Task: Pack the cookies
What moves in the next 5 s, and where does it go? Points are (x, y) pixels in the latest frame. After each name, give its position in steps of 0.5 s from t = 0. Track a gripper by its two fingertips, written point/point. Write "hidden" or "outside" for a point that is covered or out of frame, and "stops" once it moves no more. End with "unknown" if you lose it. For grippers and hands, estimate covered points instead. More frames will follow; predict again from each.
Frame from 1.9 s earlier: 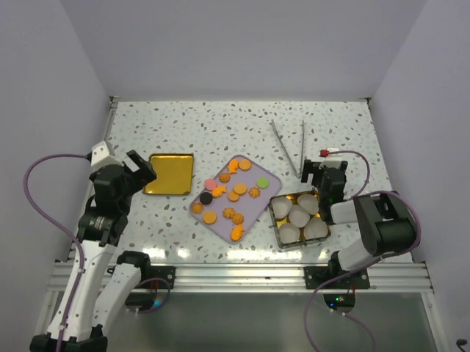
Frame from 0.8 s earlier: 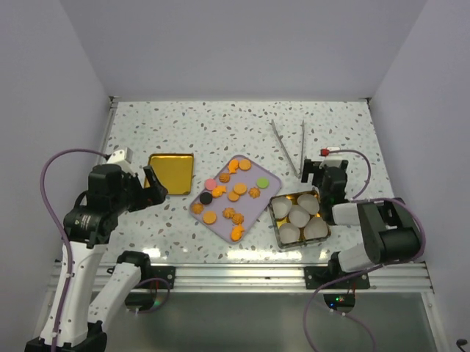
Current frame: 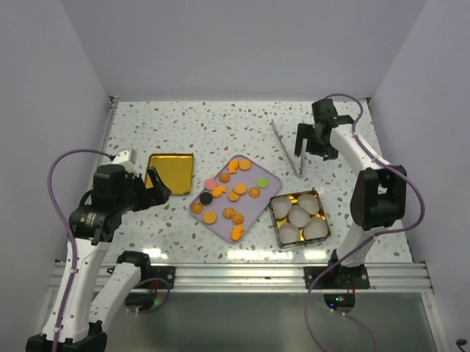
metal tongs: (293, 149) (293, 149) (293, 149) (291, 147) (293, 145) (291, 136) (276, 166) (263, 189) (252, 180) (246, 171) (248, 162)
robot's left gripper: (145, 197)/(170, 191) (143, 198)/(169, 191) (143, 198)/(169, 191) (142, 198)/(168, 191) (141, 197)/(166, 190) (143, 195)/(168, 188) (148, 194)/(172, 187) (157, 193)/(179, 187) (194, 185)/(213, 179) (222, 170)/(240, 156) (234, 163)/(252, 145)
robot's right gripper: (299, 155)/(324, 158) (290, 166)/(314, 167) (283, 164)/(306, 164) (281, 155)/(301, 155) (289, 159)/(299, 159) (288, 138)/(299, 138) (274, 172)/(284, 171) (264, 195)/(272, 193) (253, 186)/(259, 184) (246, 176)/(251, 175) (247, 164)/(253, 163)

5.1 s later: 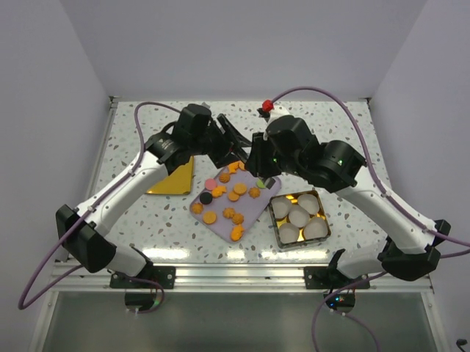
metal tongs: (248, 159) (244, 155) (238, 153) (235, 149) (238, 150) (251, 163) (255, 189) (250, 196) (249, 200) (249, 201) (256, 195)
round orange cookie: (240, 188) (240, 188) (240, 188) (240, 188) (240, 188) (240, 188) (240, 188) (240, 188) (240, 188) (240, 188) (246, 179)
robot's left gripper: (239, 158)/(252, 144) (247, 147)/(251, 142) (241, 143)/(245, 138) (239, 135)/(242, 130) (231, 140)/(240, 125) (189, 168)/(206, 150) (152, 203)/(171, 186) (149, 205)/(169, 188) (145, 203)/(167, 186) (143, 202)/(165, 186) (143, 198)/(166, 183)
robot's right gripper: (247, 164)/(252, 163) (241, 167)/(254, 164) (230, 169)/(253, 164) (231, 168)/(240, 167) (234, 169)/(240, 169) (250, 176)/(255, 175) (255, 206)/(266, 204) (248, 210)/(259, 208) (248, 217)/(259, 214) (248, 218)/(258, 216) (246, 207)/(255, 206)

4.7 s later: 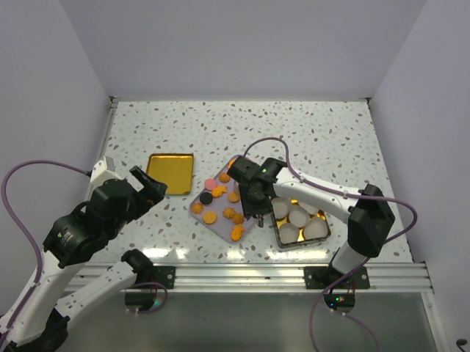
metal tongs: (249, 201) (263, 189) (295, 205) (298, 217) (293, 218) (289, 210) (275, 203) (256, 203) (246, 206) stops
round orange cookie: (240, 188) (251, 171) (283, 184) (288, 200) (281, 207) (280, 208) hidden (280, 208) stops
robot's left gripper: (143, 201)/(166, 185) (145, 196)/(169, 181) (156, 185)/(182, 172) (163, 185)/(188, 173) (157, 191)/(181, 178) (156, 191)/(181, 178) (155, 190)/(181, 177) (151, 189)/(176, 176) (148, 190)/(173, 177) (145, 190)/(171, 177) (143, 189)/(170, 177)
robot's right gripper: (249, 217)/(258, 216) (256, 204)/(266, 202) (295, 223)/(305, 223) (297, 237)/(306, 238) (288, 235)/(300, 235) (287, 230)/(300, 230) (272, 218)/(284, 217) (252, 219)/(264, 217) (245, 224)/(256, 222) (241, 225)/(252, 222) (245, 224)/(256, 221)

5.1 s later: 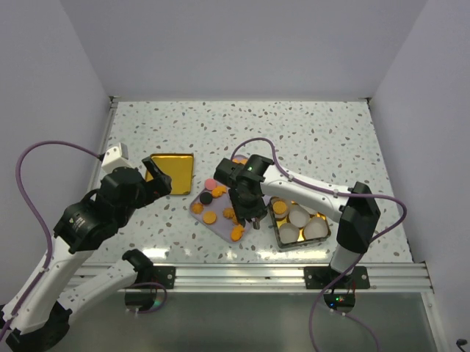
metal tongs: (244, 205) (244, 207) (244, 207) (242, 194) (294, 188) (308, 207) (307, 206) (295, 195) (277, 190) (294, 182) (300, 183)
round orange cookie: hidden hidden hidden hidden (286, 161) (298, 180) (295, 181) (295, 181) (295, 181) hidden hidden
robot's left gripper: (143, 189)/(170, 177) (143, 189)/(170, 177) (143, 190)/(170, 179) (141, 193)/(167, 182) (146, 188)/(174, 178) (164, 181)/(190, 172) (163, 183)/(189, 173) (161, 187)/(187, 176) (152, 196)/(176, 184) (149, 195)/(175, 183) (152, 193)/(179, 182)
robot's right gripper: (245, 224)/(256, 221) (244, 226)/(255, 223) (245, 226)/(254, 223) (243, 215)/(252, 212) (286, 204)/(297, 205) (301, 223)/(312, 226) (304, 228)/(314, 231) (285, 209)/(298, 211) (271, 212)/(284, 211) (294, 193)/(307, 195) (295, 196)/(308, 198)

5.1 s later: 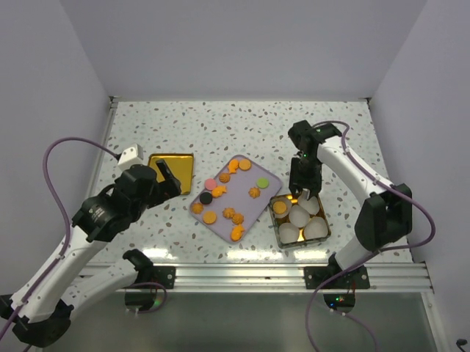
metal tongs: (300, 184) (300, 183) (300, 176) (300, 167) (310, 200) (315, 215) (316, 221) (314, 216) (302, 206) (285, 200) (276, 188)
round orange cookie: (280, 208) (280, 208) (280, 208) (280, 208) (280, 208) (280, 208) (280, 208) (280, 208) (280, 207) (280, 204) (282, 197)
round orange cookie: hidden hidden hidden (294, 157) (301, 184) (306, 198) (301, 204) (295, 209) (296, 210) hidden hidden
gold tin with paper cups: (300, 219) (300, 219) (300, 219) (300, 219) (300, 219) (300, 219) (300, 219) (300, 219) (300, 218) (300, 215) (301, 207)
robot's left gripper: (152, 192)/(179, 182) (153, 193)/(180, 183) (155, 192)/(182, 182) (158, 183)/(185, 173) (163, 185)/(190, 175) (166, 187)/(191, 176) (165, 194)/(189, 183) (163, 197)/(187, 185) (162, 198)/(186, 186) (160, 198)/(184, 186) (154, 197)/(180, 185)
robot's right gripper: (295, 197)/(307, 198) (295, 199)/(306, 200) (295, 189)/(304, 190) (296, 179)/(305, 181) (305, 215)/(315, 217) (308, 230)/(317, 232) (307, 236)/(318, 239) (306, 233)/(318, 236) (297, 220)/(309, 222) (278, 210)/(289, 211) (270, 191)/(282, 192)

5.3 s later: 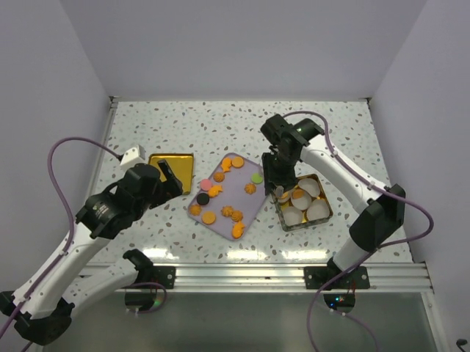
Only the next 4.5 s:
metal tongs: (270, 180) (265, 182) (261, 182) (261, 182) (260, 182) (258, 172) (272, 168) (306, 175) (313, 186) (314, 195)
round green cookie: (256, 177) (256, 177) hidden hidden hidden hidden hidden (295, 151) hidden hidden
robot's left gripper: (154, 194)/(180, 183) (155, 193)/(181, 182) (154, 193)/(181, 182) (154, 193)/(180, 182) (154, 193)/(181, 182) (154, 193)/(180, 182) (154, 192)/(180, 181) (162, 191)/(188, 181) stops
robot's right gripper: (267, 193)/(279, 193) (262, 196)/(273, 196) (258, 197)/(269, 196) (258, 197)/(269, 197) (258, 198)/(269, 197) (256, 192)/(266, 191) (261, 177)/(271, 177) (302, 193)/(313, 195) (307, 201)/(318, 203) (307, 208)/(321, 210)

